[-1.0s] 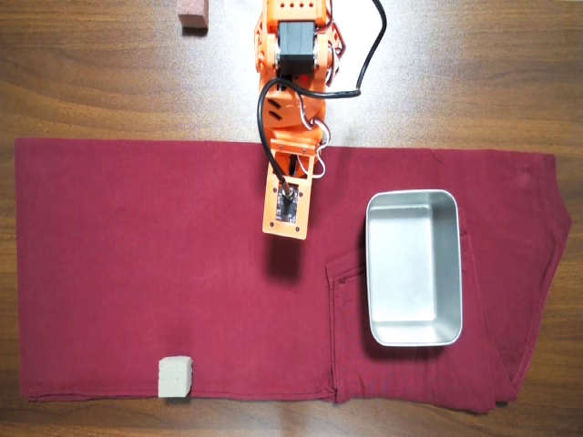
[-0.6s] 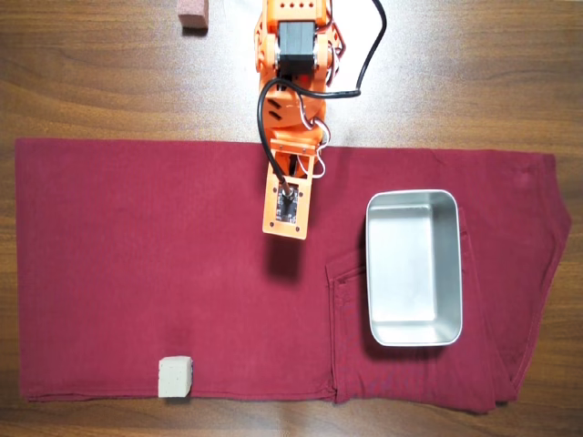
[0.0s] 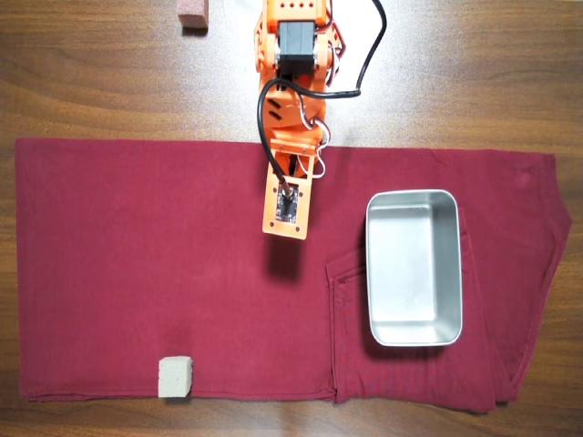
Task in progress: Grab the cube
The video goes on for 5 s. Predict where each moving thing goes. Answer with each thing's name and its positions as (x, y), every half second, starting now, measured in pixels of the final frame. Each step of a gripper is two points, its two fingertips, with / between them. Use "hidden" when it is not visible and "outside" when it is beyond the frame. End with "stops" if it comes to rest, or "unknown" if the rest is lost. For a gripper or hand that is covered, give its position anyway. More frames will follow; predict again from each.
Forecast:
beige cube: (175, 377) (175, 377) (175, 377) hidden hidden hidden hidden hidden hidden hidden (391, 256)
orange gripper: (286, 215)/(291, 216) (287, 215)/(292, 216) (230, 249)/(268, 268) (185, 311)/(230, 347) (150, 361)/(197, 404) (167, 367)/(196, 384) (255, 365)/(292, 370) (397, 270)/(434, 270) (354, 254)/(379, 254) (312, 237)/(325, 238) (287, 223)/(292, 224)

